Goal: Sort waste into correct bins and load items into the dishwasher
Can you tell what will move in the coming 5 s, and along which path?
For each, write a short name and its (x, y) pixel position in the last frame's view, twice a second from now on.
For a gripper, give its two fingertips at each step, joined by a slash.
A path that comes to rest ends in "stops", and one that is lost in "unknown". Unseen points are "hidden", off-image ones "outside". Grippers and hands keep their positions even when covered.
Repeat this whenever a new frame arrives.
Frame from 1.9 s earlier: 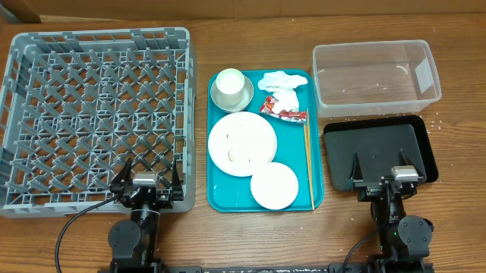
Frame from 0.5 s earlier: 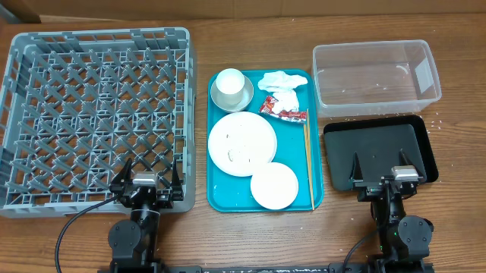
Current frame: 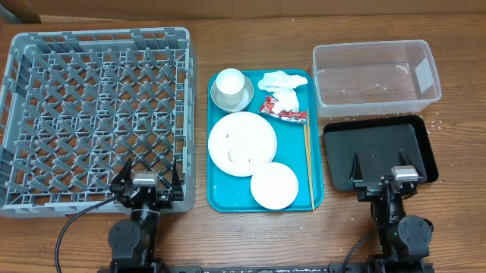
robot's left gripper: (132, 161)/(174, 162) (132, 161)/(174, 162) (132, 161)/(174, 162) (132, 161)/(174, 162) (132, 161)/(174, 162) (132, 161)/(174, 162) (132, 161)/(174, 162) (142, 159)/(181, 163) (185, 160)/(208, 188) (172, 131)/(206, 152) (194, 99)/(226, 106)

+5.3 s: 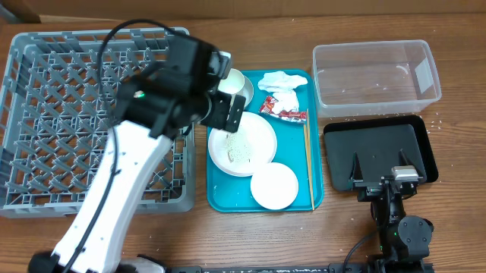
white cup: (230, 86) (230, 86) hidden hidden hidden hidden hidden (176, 47) (155, 61) (147, 72) (139, 82)
robot's left gripper: (196, 101)/(238, 112) (214, 59)/(251, 69) (235, 75)/(256, 82) (239, 84)/(255, 90) (243, 90)/(252, 93) (242, 89)/(243, 90) (240, 80)/(240, 80) (175, 43)/(175, 43) (143, 54)/(143, 54) (116, 72)/(116, 72) (120, 77)/(120, 77)

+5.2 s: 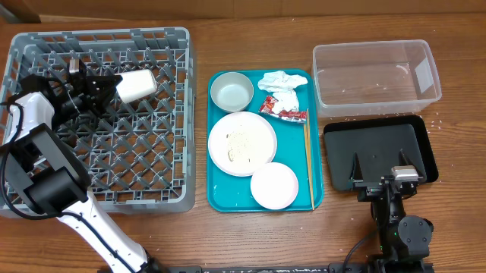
white cup: (136, 86) (138, 86) (131, 86) (128, 97) (126, 104) (126, 104) (128, 103) (127, 104) (127, 104) (125, 108) (124, 107)
robot's left gripper: (122, 78)/(121, 78) (126, 86)/(125, 84) (121, 99)/(120, 96) (106, 105)/(107, 95) (101, 88)/(103, 85) (120, 89)/(120, 89) (115, 96)/(115, 96) (112, 79)/(112, 79) (127, 86)/(127, 86) (123, 101)/(123, 101) (97, 97)/(97, 97)

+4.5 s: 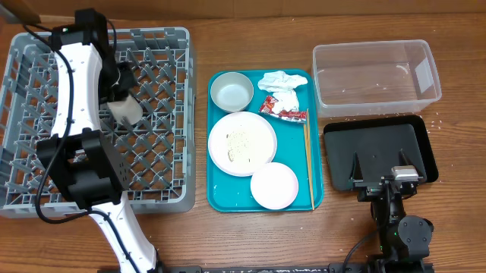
grey bowl: (232, 93) (232, 93) (232, 93) (232, 93) (232, 93) (229, 94) hidden (119, 37) (127, 43) (131, 47) (130, 48)
robot's left gripper: (123, 101)/(123, 101) (97, 97)/(97, 97) (171, 54)/(200, 48) (245, 70)/(266, 76) (246, 98)/(257, 101) (249, 100)/(250, 100) (241, 45)/(241, 45) (134, 17)/(134, 17) (116, 32)/(116, 32) (118, 35)/(118, 35) (118, 37)/(118, 37)

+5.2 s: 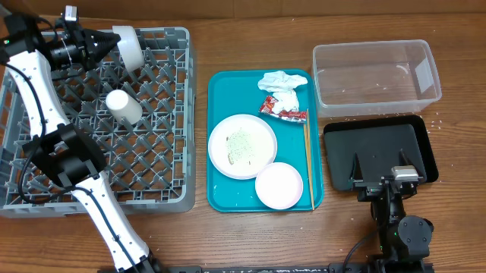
grey bowl: (129, 48) (133, 47) (128, 52) (123, 64) (118, 75) stops
robot's left gripper: (118, 37)/(118, 37) (121, 35)/(121, 35) (123, 51)/(123, 49) (109, 67)/(111, 58) (79, 52)/(79, 50) (127, 61)/(127, 61) (108, 76)/(109, 76) (89, 61)/(94, 58) (157, 40)/(186, 23) (260, 78)/(287, 86) (266, 91)/(292, 88)

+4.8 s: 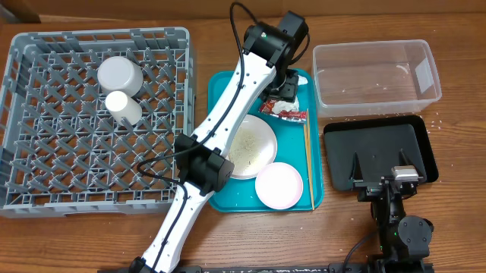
red wrapper: (282, 111) (282, 111) (282, 111) (282, 111) (282, 111) (282, 112) (280, 111) (276, 108) (266, 98) (201, 69) hidden
robot's left gripper: (264, 97)/(287, 99) (278, 99)/(297, 92) (282, 119)/(300, 106) (287, 128)/(300, 112) (287, 126)/(298, 109) (285, 131)/(293, 118) (287, 124)/(287, 123) (282, 121)/(282, 121) (276, 108)/(277, 108) (200, 71)/(200, 71) (177, 64)/(178, 64)

